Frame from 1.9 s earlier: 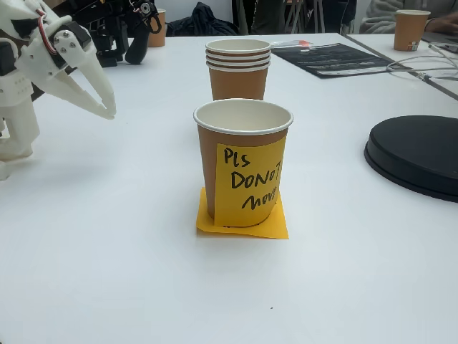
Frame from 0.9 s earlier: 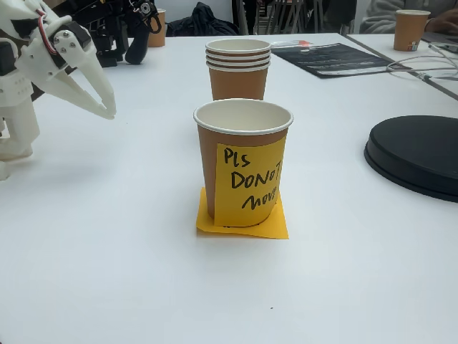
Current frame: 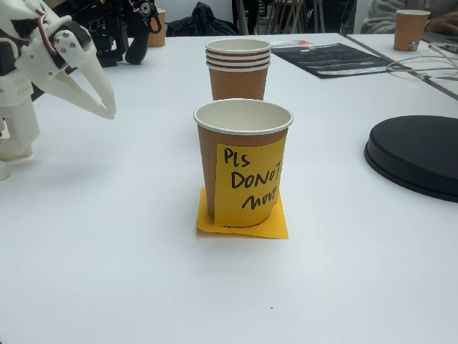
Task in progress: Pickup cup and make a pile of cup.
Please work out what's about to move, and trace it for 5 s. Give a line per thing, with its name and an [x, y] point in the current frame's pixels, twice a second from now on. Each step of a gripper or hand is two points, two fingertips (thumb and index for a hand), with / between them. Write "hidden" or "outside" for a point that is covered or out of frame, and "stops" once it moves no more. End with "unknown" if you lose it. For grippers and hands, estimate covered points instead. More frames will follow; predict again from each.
human hand: outside [136, 20]/[149, 32] [141, 20]/[156, 28] [143, 15]/[158, 22] [147, 6]/[161, 14] outside outside outside [159, 2]/[175, 9] [158, 4]/[173, 11] [152, 13]/[167, 18]
gripper: [113, 120]/[113, 120] [113, 120]/[113, 120] [113, 120]/[113, 120] [113, 120]/[113, 120] [113, 105]/[113, 105] [146, 64]/[149, 63] [165, 50]/[206, 22] [185, 57]/[235, 26] [191, 82]/[243, 60] [184, 93]/[237, 74] [180, 99]/[233, 82]

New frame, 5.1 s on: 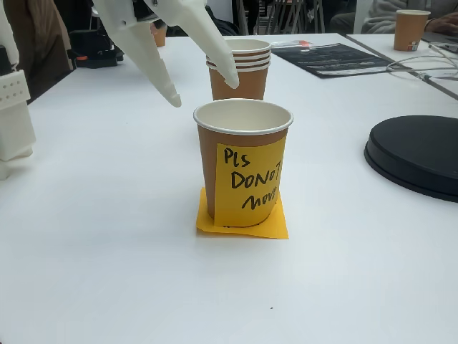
brown paper cup with yellow note: [243, 163] [243, 163] [243, 163] [243, 163] [240, 162] [236, 160] [236, 136] [238, 97] [240, 57] hidden hidden
gripper: [180, 105]/[233, 90] [194, 122]/[248, 114] [202, 130]/[256, 124] [200, 139]/[254, 137] [198, 147]/[252, 147] [199, 148]/[230, 148] [199, 145]/[199, 145] [199, 144]/[199, 144] [205, 86]/[205, 86] outside outside

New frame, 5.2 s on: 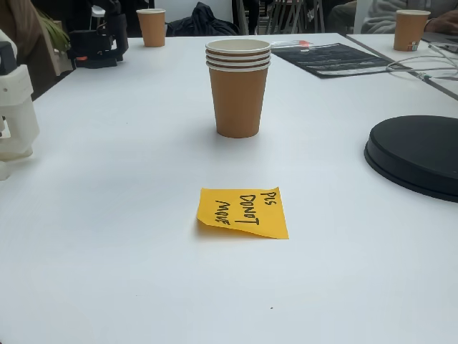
brown paper cup with yellow note: hidden hidden hidden hidden hidden [231, 3] [223, 5] [218, 8] [223, 10] [228, 11] [227, 16]
gripper: outside outside outside outside outside outside outside outside [189, 0]/[189, 0] outside [201, 3]/[201, 3]

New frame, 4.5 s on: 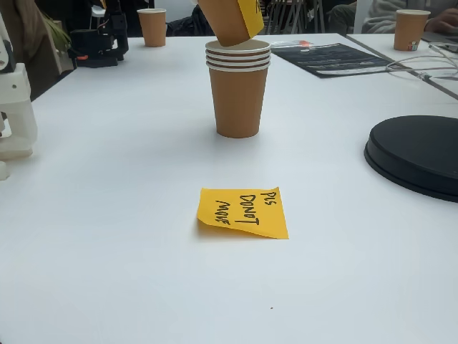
brown paper cup with yellow note: [228, 11] [227, 16] [225, 21] [223, 24] [219, 22] [225, 20] [226, 20] [225, 20] [222, 21] [215, 22] [212, 23]
gripper: outside [201, 3]/[201, 3] [200, 4]/[200, 4] [190, 22]/[190, 22] [188, 20]/[188, 20] [186, 21]/[208, 10] [186, 21]/[210, 9] [181, 31]/[206, 20] [180, 34]/[204, 24] [181, 27]/[181, 27] [181, 26]/[181, 26]

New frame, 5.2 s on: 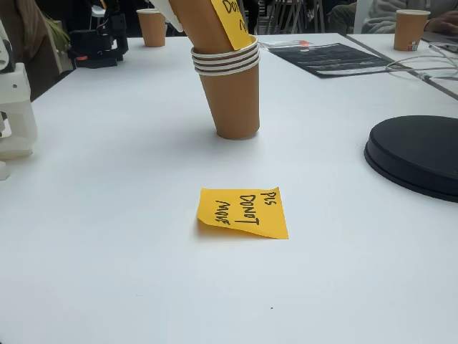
brown paper cup with yellow note: [212, 23] [227, 20] stops
stack of brown paper cups: [230, 88] [242, 88] stops
human hand: outside outside outside outside outside outside outside [139, 1]/[152, 9] [145, 2]/[160, 11] [147, 3]/[163, 12] [147, 2]/[162, 8]
gripper: [181, 26]/[181, 26] [177, 31]/[201, 21] [177, 29]/[219, 11] [173, 5]/outside outside [170, 5]/outside [130, 37]/[137, 33] [116, 51]/[116, 51] [129, 65]/[129, 65] [138, 79]/[138, 79] [131, 93]/[132, 93]

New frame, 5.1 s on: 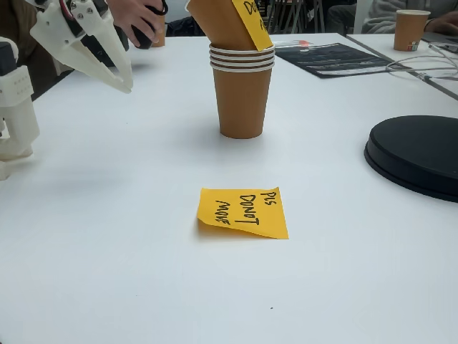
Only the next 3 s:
human hand: [147, 2]/[161, 9] [145, 6]/[159, 16] [144, 9]/[158, 20] [141, 12]/[156, 25] [141, 14]/[156, 28] [140, 14]/[156, 28] outside
gripper: [131, 94]/[131, 94] [127, 102]/[127, 102] [127, 107]/[127, 107] [121, 113]/[121, 113] [115, 120]/[115, 120] [115, 120]/[115, 120] unknown

